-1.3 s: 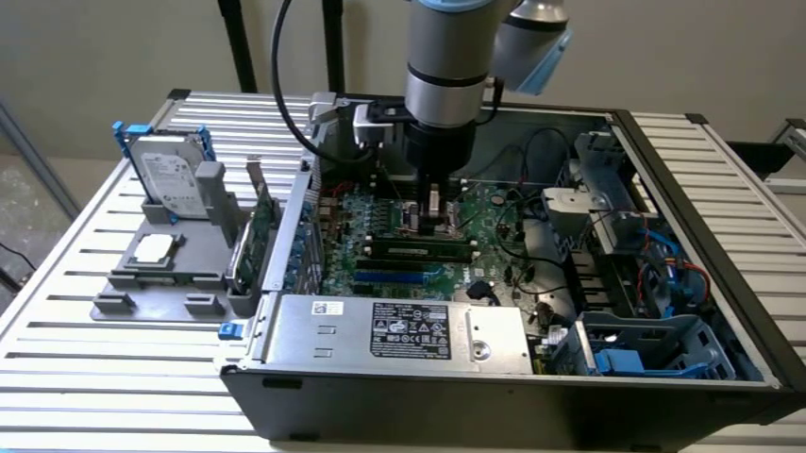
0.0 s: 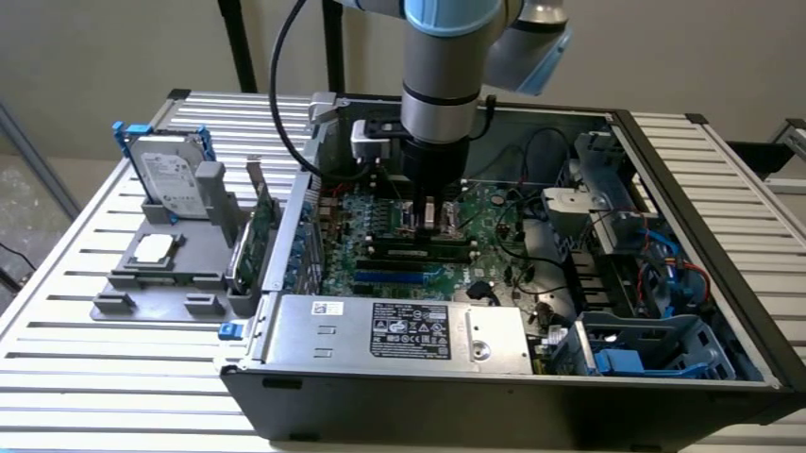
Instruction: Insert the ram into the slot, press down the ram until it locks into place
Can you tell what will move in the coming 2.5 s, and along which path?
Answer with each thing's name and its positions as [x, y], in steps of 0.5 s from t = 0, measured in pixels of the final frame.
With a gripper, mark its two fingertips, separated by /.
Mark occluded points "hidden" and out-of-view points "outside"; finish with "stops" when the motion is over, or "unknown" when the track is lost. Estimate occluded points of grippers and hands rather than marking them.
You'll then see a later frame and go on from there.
gripper: [421, 244]/[421, 244] [421, 242]/[421, 243] [423, 231]/[423, 232] stops

